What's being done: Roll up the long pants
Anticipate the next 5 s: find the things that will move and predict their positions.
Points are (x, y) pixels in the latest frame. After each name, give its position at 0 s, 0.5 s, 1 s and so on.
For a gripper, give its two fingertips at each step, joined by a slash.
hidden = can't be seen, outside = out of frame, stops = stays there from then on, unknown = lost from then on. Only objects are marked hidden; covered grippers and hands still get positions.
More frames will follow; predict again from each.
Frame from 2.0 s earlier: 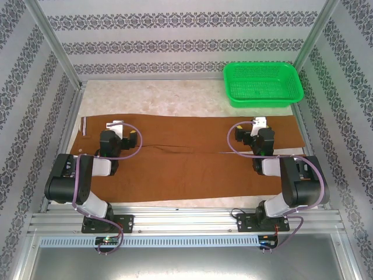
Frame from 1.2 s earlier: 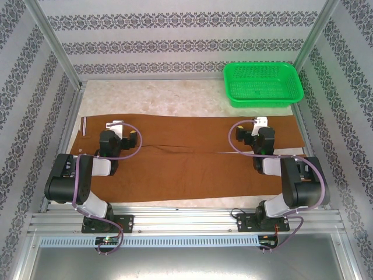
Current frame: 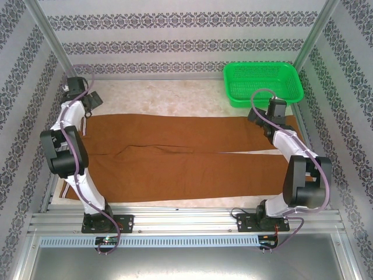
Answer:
robot's left gripper: (79, 111)/(96, 101) (77, 124)/(94, 115) (83, 121)/(92, 116) (86, 121)/(86, 120) (86, 120)/(87, 120) (90, 120)/(91, 119) (92, 120)/(93, 120) stops
robot's right gripper: (255, 113)/(273, 120) (254, 115)/(272, 122) (255, 112)/(273, 120) (278, 108)/(296, 120) (286, 124)/(301, 137) (291, 132)/(298, 138) (293, 152)/(293, 153) (290, 131)/(306, 141) (266, 130)/(280, 137) (270, 134)/(274, 137) (274, 133)/(274, 133)

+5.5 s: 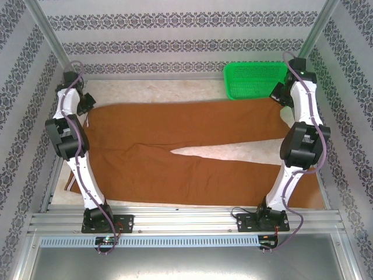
brown long pants: (186, 153) (177, 131) (171, 144) (174, 158) (176, 170) (174, 174) (173, 175) (173, 175) (173, 175) (175, 172) (180, 160)
robot's left gripper: (88, 110)/(89, 109) (70, 83)/(70, 82) (64, 100)/(65, 100) (65, 141)/(65, 140) (54, 159)/(54, 158) (39, 166)/(38, 152) (85, 144)/(88, 139) (137, 161)/(138, 161) (154, 176)/(154, 176) (156, 175)/(156, 175) (164, 158)/(164, 158)
robot's right gripper: (279, 102)/(279, 102) (278, 94)/(278, 95) (273, 123)/(273, 123) (276, 158)/(277, 158) (276, 168)/(277, 169) (273, 165)/(280, 175) (273, 155)/(281, 164) (233, 164)/(234, 164) (206, 172)/(206, 172) (201, 175)/(202, 175) (203, 158)/(204, 158)

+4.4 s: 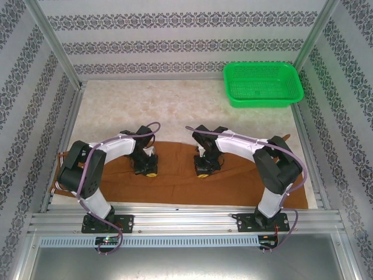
brown long pants: (173, 174) (181, 164) (178, 146) (178, 143) (179, 144) (179, 144) (179, 144) (179, 144) (179, 144) (179, 143) (176, 140)
robot's left gripper: (155, 175)/(155, 175) (163, 161)/(163, 161) (150, 143)/(151, 143) (128, 121)/(139, 117) (96, 147)/(107, 137) (90, 152)/(100, 139) (97, 166)/(106, 153) (95, 165)/(103, 155) (95, 154)/(95, 154) (92, 147)/(92, 147) (80, 113)/(80, 113)
robot's right gripper: (200, 176)/(201, 176) (204, 162)/(204, 163) (205, 139)/(206, 140) (209, 116)/(223, 121) (230, 116)/(245, 124) (227, 121)/(241, 128) (226, 119)/(240, 127) (224, 119)/(238, 127) (232, 119)/(233, 120) (242, 127)/(242, 127) (245, 102)/(246, 102)

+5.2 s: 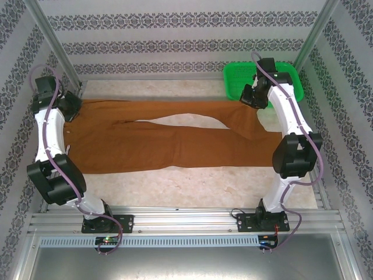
brown long pants: (174, 137) (174, 143) (173, 146) (172, 148) (172, 149) (172, 149) (173, 150) (174, 150) (177, 147) (174, 149) (171, 149)
robot's left gripper: (78, 106)/(78, 106) (83, 126)/(83, 126) (79, 163)/(81, 158) (75, 159)/(78, 151) (84, 148)/(87, 139) (89, 148)/(93, 140) (92, 150)/(94, 144) (92, 149)/(94, 144) (93, 148)/(94, 143) (94, 149)/(96, 145) (89, 153)/(89, 152)
robot's right gripper: (246, 103)/(246, 103) (248, 128)/(249, 128) (246, 152)/(246, 152) (240, 153)/(253, 159) (248, 129)/(266, 138) (251, 121)/(257, 124) (275, 108)/(275, 108) (290, 147)/(291, 148) (299, 120)/(299, 121) (287, 155)/(288, 156) (266, 159)/(280, 168)

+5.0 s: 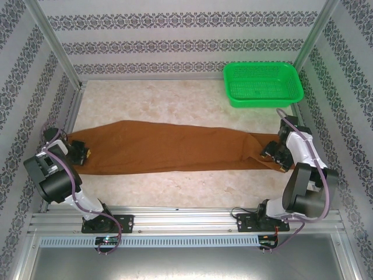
robot's left gripper: (88, 153)/(88, 153) (75, 159)/(75, 159) (76, 158)/(76, 158) (76, 158)/(76, 158) (77, 158)/(77, 157) (78, 153)/(79, 148) (84, 142)/(88, 136) (90, 143)/(93, 138) (92, 143)/(95, 138) stops
robot's right gripper: (266, 158)/(280, 168) (270, 147)/(282, 157) (268, 149)/(273, 154) (275, 147)/(276, 147) (291, 125)/(291, 126) (282, 135)/(295, 147) (277, 154)/(287, 163) (282, 158)/(282, 158) (287, 151)/(287, 151) (290, 161)/(293, 162) (288, 146)/(299, 154)

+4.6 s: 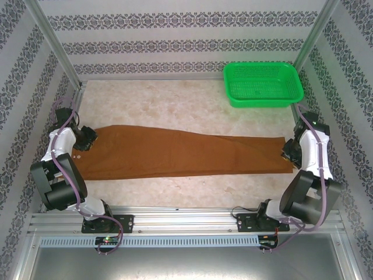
brown long pants: (171, 154) (172, 154) (172, 154) (173, 154) (174, 153) (176, 152) (177, 151) (178, 150) (177, 150) stops
robot's left gripper: (93, 143)/(96, 139) (94, 144)/(97, 139) (95, 143)/(98, 139) (95, 143)/(98, 139) (95, 144)/(98, 140) (102, 149)/(105, 145) (105, 158)/(108, 154) (103, 166)/(105, 163) (99, 167)/(100, 164) (98, 167)/(99, 165) (92, 169)/(94, 167)
robot's right gripper: (288, 160)/(295, 165) (286, 145)/(296, 154) (282, 141)/(291, 149) (284, 146)/(284, 146) (293, 133)/(299, 138) (289, 141)/(293, 144) (293, 138)/(293, 138) (294, 135)/(294, 136) (293, 136)/(293, 137) (295, 130)/(295, 131) (300, 124)/(308, 131)

